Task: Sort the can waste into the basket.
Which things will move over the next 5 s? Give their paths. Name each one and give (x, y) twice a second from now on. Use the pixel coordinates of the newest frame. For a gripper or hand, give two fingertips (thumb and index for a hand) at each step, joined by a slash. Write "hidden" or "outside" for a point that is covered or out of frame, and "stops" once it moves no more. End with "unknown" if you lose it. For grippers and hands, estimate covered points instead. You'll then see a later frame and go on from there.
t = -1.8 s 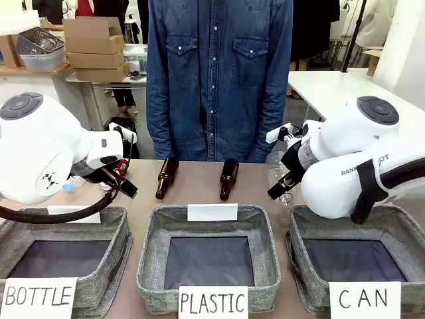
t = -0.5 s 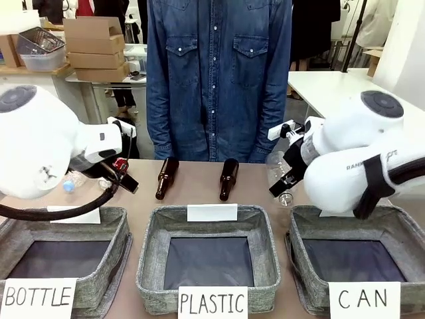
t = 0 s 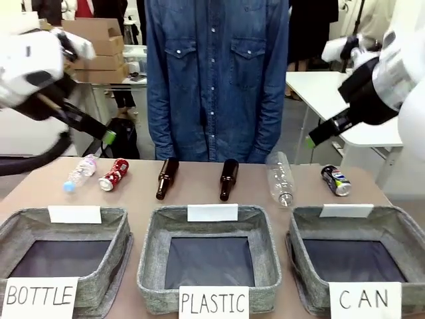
small plastic bottle with blue cap: (80, 172) (80, 172) (80, 172) (80, 172) (80, 172) (91, 165) (153, 120) (210, 71) (208, 136) (200, 202) (199, 230)
hand on the left: outside outside outside outside (137, 155)/(126, 162) (105, 158)/(81, 164) (160, 110)/(150, 126) (202, 63)/(213, 80) (203, 119)/(201, 142) (202, 155)/(193, 182) (203, 146)/(198, 163)
robot's left gripper: (109, 139)/(82, 122) (109, 139)/(91, 133) (37, 127)/(48, 151) (38, 112)/(49, 142) (29, 116)/(42, 145) stops
robot's right gripper: (340, 127)/(309, 140) (315, 159)/(293, 159) (379, 146)/(390, 114) (397, 122)/(414, 82) (390, 137)/(403, 99) (393, 155)/(370, 142) (414, 153)/(385, 142) (390, 157)/(362, 155) (358, 172)/(335, 170) (344, 179)/(322, 178) (340, 181)/(325, 181)

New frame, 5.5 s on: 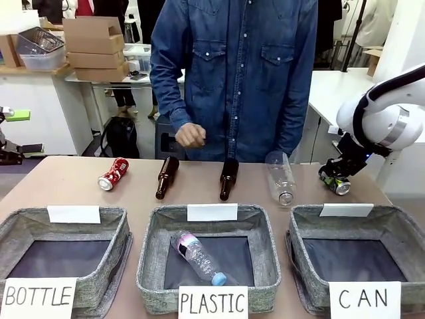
black Pepsi can: (335, 179) (356, 170) (377, 161) (394, 176) (407, 193) (394, 223) (374, 269) stops
brown glass bottle: (228, 178) (228, 178) (228, 178) (228, 178) (228, 178) (228, 178) (223, 167) (223, 87) (226, 65) (218, 63) (153, 123)
hand on the left: (205, 136)/(202, 144) outside outside outside outside outside outside outside (197, 152)/(195, 159) (210, 58)/(220, 79) (160, 124)/(147, 140)
hand on the right: outside outside outside outside outside (229, 149)/(229, 157) (216, 153)/(222, 169) (233, 81)/(214, 86) (240, 64)/(214, 64) (234, 64)/(209, 67) (248, 124)/(240, 128)
robot's right gripper: (336, 183)/(327, 183) (335, 183)/(327, 183) (363, 164)/(355, 164) (399, 186)/(404, 188) (411, 205)/(424, 209) (405, 195)/outside (402, 189)/outside (392, 174)/(406, 167) (380, 135)/(379, 99) (378, 138)/(376, 101) (379, 139)/(376, 102)

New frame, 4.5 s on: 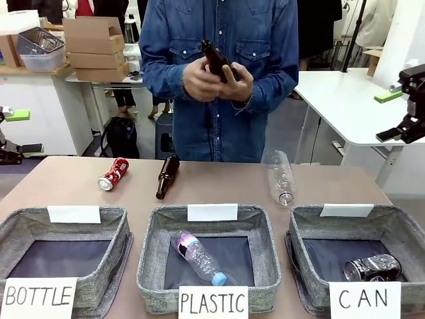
brown glass bottle: (218, 63) (153, 123) (99, 198) (72, 255) (66, 256) stops
large clear plastic bottle: (280, 178) (280, 178) (280, 178) (280, 178) (280, 178) (280, 178) (280, 178) (280, 178) (280, 177) (263, 165) (234, 83)
hand on the left: (210, 58)/(220, 79) (160, 124)/(147, 140) (114, 198)/(86, 214) (103, 219)/(78, 234) (145, 165)/(134, 171) outside outside outside outside outside outside
hand on the right: (234, 64)/(209, 67) (248, 124)/(240, 128) (254, 159)/(258, 164) (248, 159)/(253, 163) outside outside outside (240, 160)/(246, 165) (255, 160)/(272, 167) (251, 141)/(274, 161) (248, 77)/(225, 96)
robot's left gripper: (29, 117)/(42, 146) (29, 117)/(42, 146) (16, 111)/(29, 141) outside outside (8, 116)/(12, 141) (74, 147)/(58, 152) (114, 164)/(94, 158) (113, 165)/(93, 158) (119, 175)/(98, 170) (117, 179)/(115, 178)

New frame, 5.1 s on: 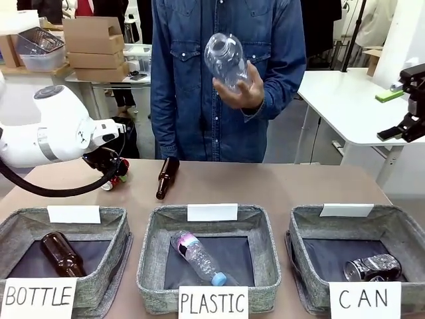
small plastic bottle with blue cap: (197, 257) (197, 257) (197, 257) (195, 258) (179, 255) (175, 254) stops
red soda can: (115, 173) (116, 174) (96, 158) (40, 175) (20, 183) (105, 186) (214, 189) (296, 185) (338, 170) (366, 184) (349, 228)
black Pepsi can: (373, 269) (373, 269) (373, 269) (373, 269) (373, 269) (373, 269) (373, 269) (373, 269) (373, 269) (373, 269) (382, 272)
large clear plastic bottle: (228, 64) (225, 62) (221, 199) (212, 249) (213, 260) (214, 260) stops
hand on the left: outside outside outside outside outside outside outside outside outside (170, 142)/(166, 148) (181, 169)/(167, 173)
hand on the right: (248, 62)/(214, 80) (245, 62)/(211, 80) (225, 167)/(231, 181) (221, 213)/(222, 228) (222, 231)/(217, 251) outside outside outside (246, 161)/(251, 165) (248, 162)/(253, 166) (255, 162)/(259, 166)
robot's left gripper: (119, 179)/(114, 177) (120, 178)/(111, 176) (103, 168)/(95, 164) (55, 175)/(56, 167) (6, 200)/(15, 187) (16, 197)/(24, 186) (164, 201)/(169, 185) (324, 188)/(321, 174) (346, 183)/(341, 172) (367, 199)/(361, 188) (373, 195)/(363, 176)
robot's right gripper: (379, 137)/(377, 101) (379, 137)/(377, 101) (379, 137)/(377, 101) (380, 137)/(377, 101) (379, 137)/(377, 101) (379, 137)/(377, 101) outside outside outside stops

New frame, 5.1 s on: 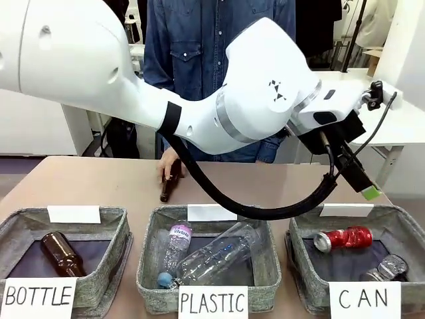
red soda can: (343, 239) (347, 245) stops
brown glass bottle: (64, 256) (64, 256) (64, 256) (64, 256) (64, 256) (60, 257) (56, 261) stops
brown glass bottle: (171, 179) (192, 109) (191, 86) (157, 134) (107, 207) (84, 246) stops
hand on the left: (183, 175)/(167, 179) (190, 107)/(196, 110) (183, 83)/(197, 89) (158, 123)/(156, 138) (109, 194)/(94, 203) (88, 241)/(68, 243) (95, 244)/(75, 246) (115, 197)/(99, 203) (179, 141)/(179, 150) outside outside
robot's left gripper: (374, 195)/(362, 174) (377, 196)/(362, 170) (277, 137)/(274, 113) (89, 140)/(84, 139) outside outside outside outside outside (124, 136)/(115, 151) (120, 131)/(110, 147)
robot's right gripper: outside outside outside outside outside (420, 121)/(404, 77) (354, 118)/(340, 73) (360, 113)/(345, 68) stops

